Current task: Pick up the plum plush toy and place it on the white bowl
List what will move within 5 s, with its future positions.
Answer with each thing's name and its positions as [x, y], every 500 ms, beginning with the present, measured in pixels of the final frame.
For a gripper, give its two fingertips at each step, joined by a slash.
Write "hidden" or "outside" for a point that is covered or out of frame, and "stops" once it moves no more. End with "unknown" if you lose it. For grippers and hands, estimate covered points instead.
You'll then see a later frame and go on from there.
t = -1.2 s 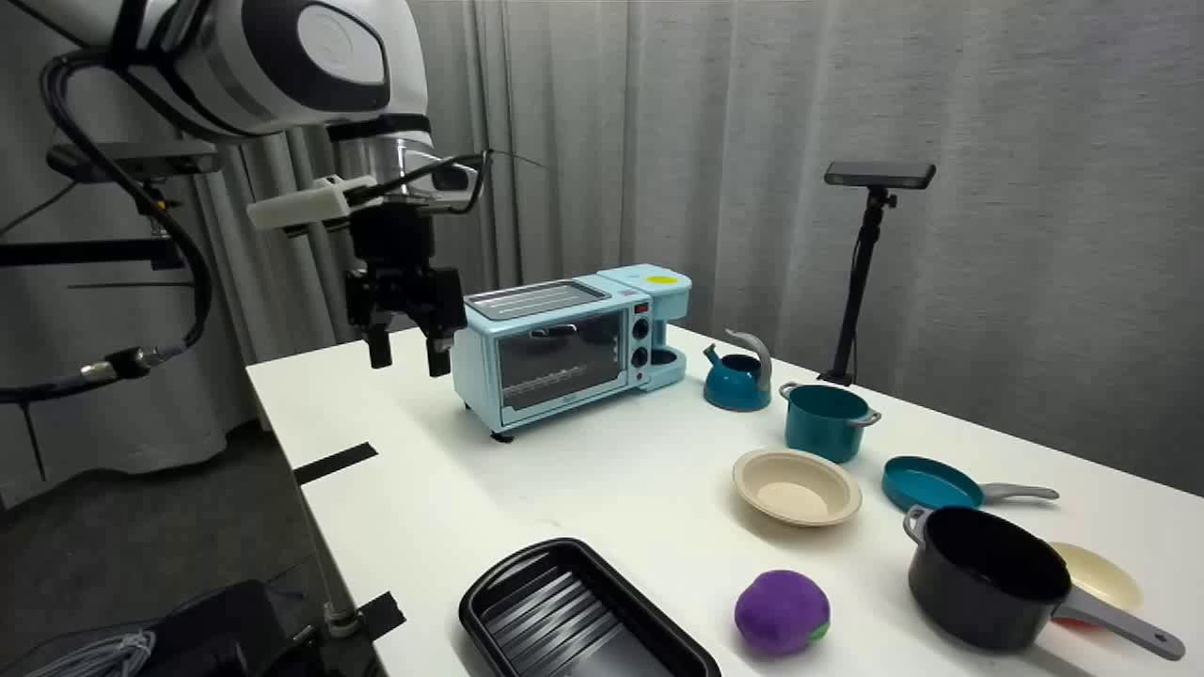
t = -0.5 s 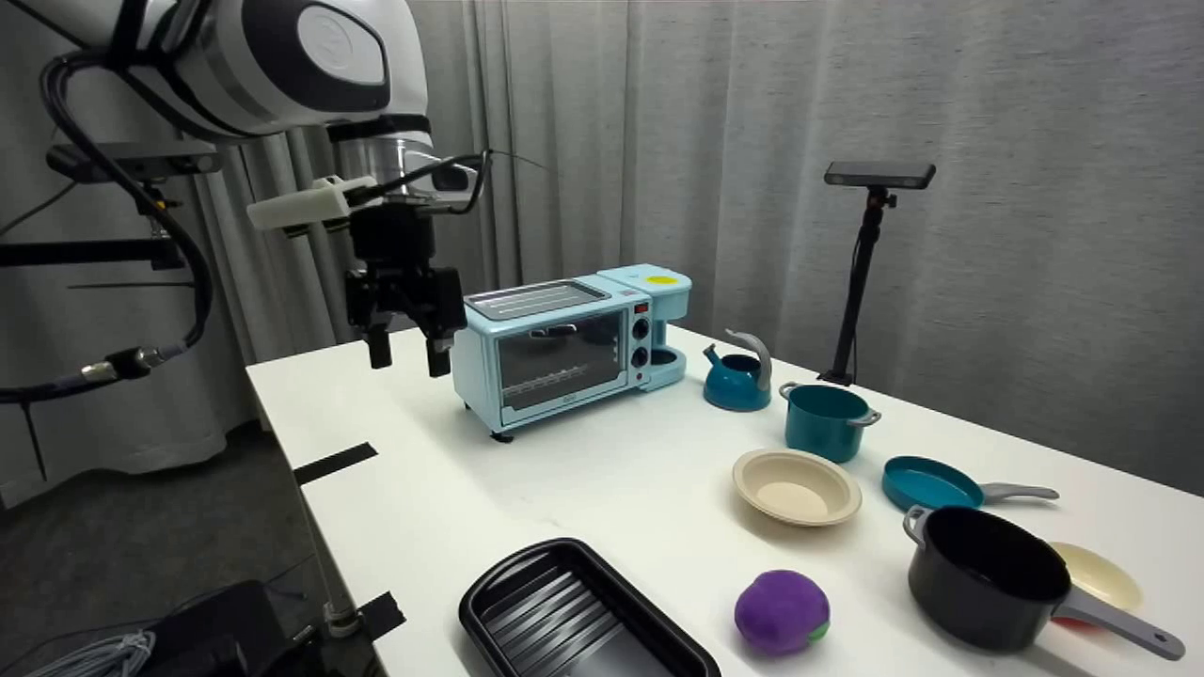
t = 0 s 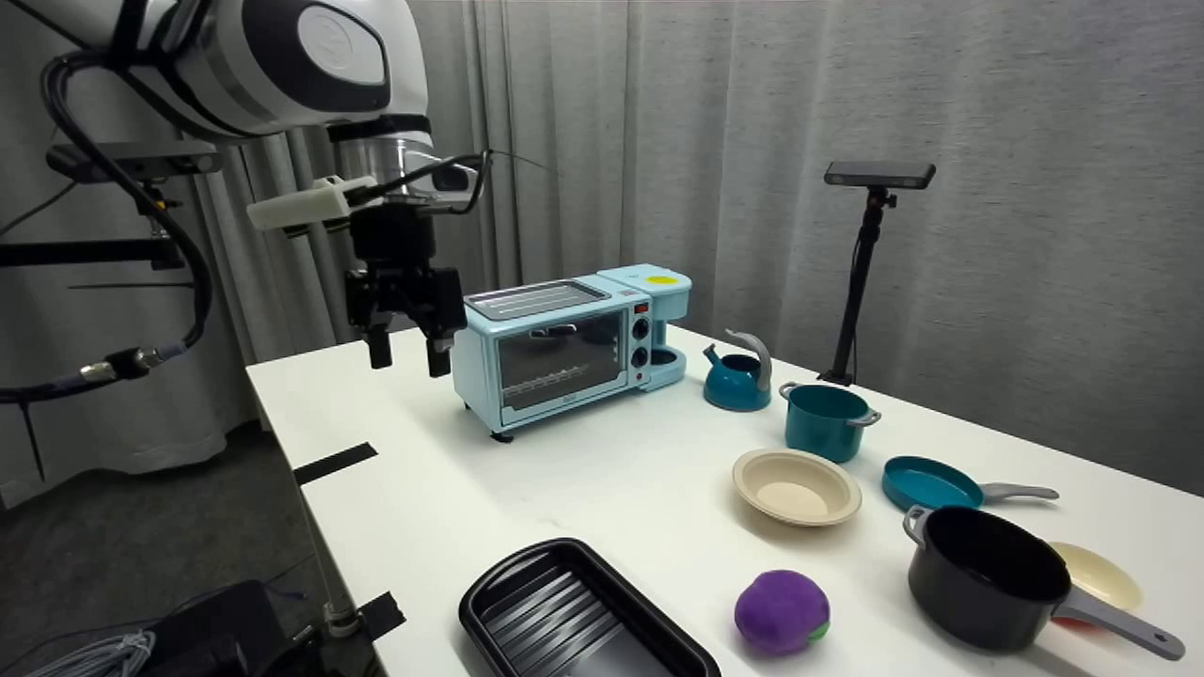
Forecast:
purple plum plush toy: [783, 613] [783, 613] [783, 613] [783, 613] [788, 616] [798, 622] [809, 628] [829, 627] [871, 580] [815, 427] [769, 388]
gripper: [439, 374]/[385, 366] [480, 381]/[425, 366] [593, 410]/[532, 383] [684, 445]/[620, 412] [710, 488]/[652, 451] [758, 568]/[698, 519] [812, 646]/[746, 583] outside/[790, 634] [869, 637]/[858, 626] [818, 456]/[818, 456] [763, 406]/[763, 406]

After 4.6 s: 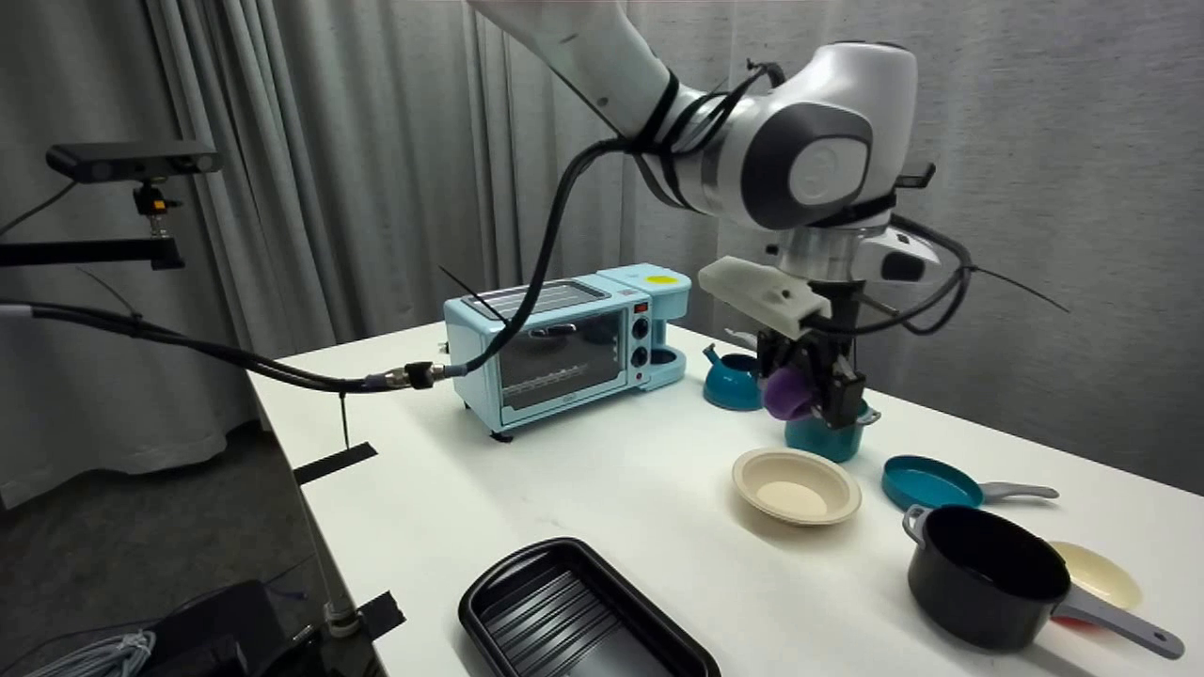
purple plum plush toy: [796, 391] [762, 388] [776, 432] [792, 456] [792, 472] [793, 487] stops
gripper: [797, 428]/[797, 428] [763, 415]/[763, 415] [775, 460]/[775, 460] [790, 487]/[790, 487] [795, 509]/[789, 503] [809, 519]/[778, 488] [827, 513]/[784, 470] [844, 486]/[798, 444] stops

